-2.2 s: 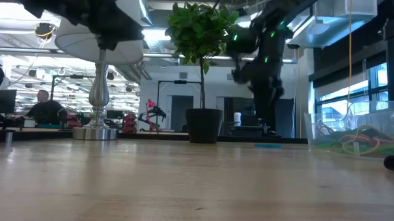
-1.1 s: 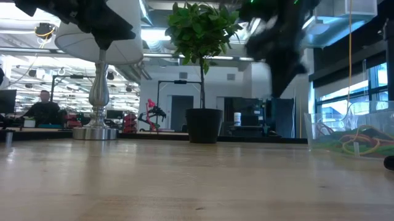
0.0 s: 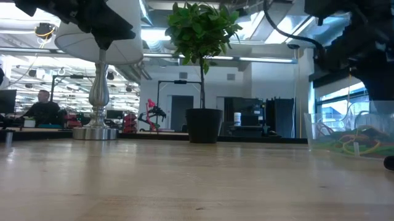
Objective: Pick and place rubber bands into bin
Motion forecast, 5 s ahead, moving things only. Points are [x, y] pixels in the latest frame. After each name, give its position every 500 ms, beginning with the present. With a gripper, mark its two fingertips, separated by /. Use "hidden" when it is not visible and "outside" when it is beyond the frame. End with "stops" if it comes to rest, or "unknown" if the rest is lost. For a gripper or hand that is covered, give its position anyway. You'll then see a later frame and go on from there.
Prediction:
blue rubber band: [372, 126] [362, 134] stops
black rubber band: [389, 163] [389, 163] [389, 163] [389, 163] [389, 163] [390, 143] [392, 104] hidden [351, 76] [370, 114] [368, 124]
robot's left gripper: [135, 35]/[132, 29] [135, 35]/[133, 28] [136, 35]/[134, 29] [136, 35]/[134, 29] [132, 30]/[128, 23] [122, 26]/[115, 19] [124, 18]/[117, 11] outside outside [130, 2]/outside [131, 5]/[129, 0]
robot's right gripper: [385, 116]/[386, 116] [376, 94]/[389, 95] [386, 59]/[390, 61] outside outside outside outside [322, 36]/[322, 36] [333, 82]/[333, 82] [369, 126]/[370, 127] [365, 123]/[370, 127]

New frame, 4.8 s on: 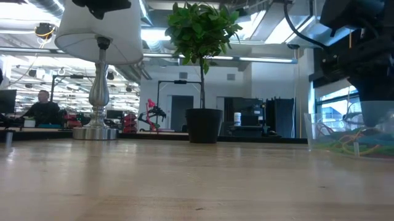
black rubber band: [369, 119] [368, 128] stops
robot's left gripper: [131, 4]/outside [131, 5]/[129, 0] [131, 6]/[129, 1] [126, 18]/[123, 14] [116, 30]/[111, 26] [115, 30]/[109, 26] [115, 30]/[109, 26] [113, 33]/[107, 30] [111, 36]/[105, 33] stops
robot's right gripper: [366, 125]/[369, 127] [358, 100]/[364, 106] [336, 46]/[336, 46] [328, 66]/[328, 67] outside outside outside/[393, 141] outside/[387, 179] outside outside outside

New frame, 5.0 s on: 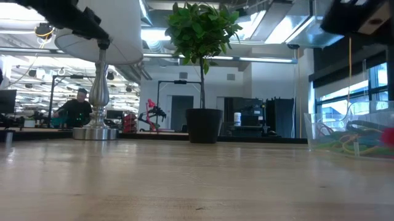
red rubber band: [388, 136] [337, 73] [332, 61] [326, 50] [323, 41] [331, 43] [340, 45] [366, 71] [363, 78] [357, 77] [358, 99]
robot's left gripper: [109, 35]/[103, 31] [108, 44]/[103, 41] [104, 42]/[103, 42] [98, 48]/[98, 48] [96, 48]/[96, 48] [98, 40]/[98, 39] [95, 36]/[95, 36] [101, 53]/[101, 52] stops
robot's right gripper: outside [293, 62]/[293, 62] [277, 20]/[277, 20] outside [294, 2]/[294, 2] [297, 4]/[297, 4] [308, 6]/[308, 6] [343, 38]/[343, 38] [345, 47]/[345, 47] [341, 48]/[341, 48] [345, 78]/[345, 78]

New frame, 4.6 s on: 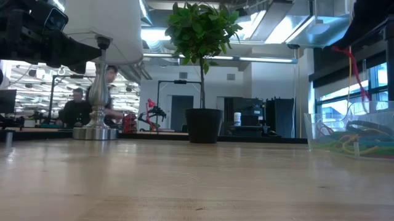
red rubber band: [356, 77] [358, 105] [359, 123] [357, 125] stops
robot's right gripper: [341, 50]/[341, 50] [344, 88]/[344, 88] [350, 110]/[355, 110] [368, 70]/[372, 77] outside outside outside outside outside outside outside

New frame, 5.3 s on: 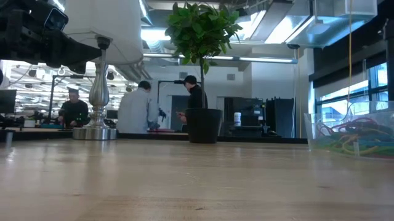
yellow rubber band: hidden hidden [353, 47] [351, 68] [349, 103] [355, 122] [360, 129] stops
robot's right gripper: outside outside outside [338, 34]/[338, 34] [341, 78]/[341, 78] [346, 108]/[348, 108] [344, 95]/[350, 99] [325, 74]/[326, 76] [298, 54]/[298, 54] [312, 51]/[312, 51] [315, 35]/[315, 35]

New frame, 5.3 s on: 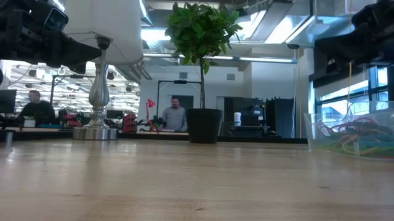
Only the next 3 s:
robot's right gripper: [317, 42]/[317, 42] [317, 53]/[316, 53] stops

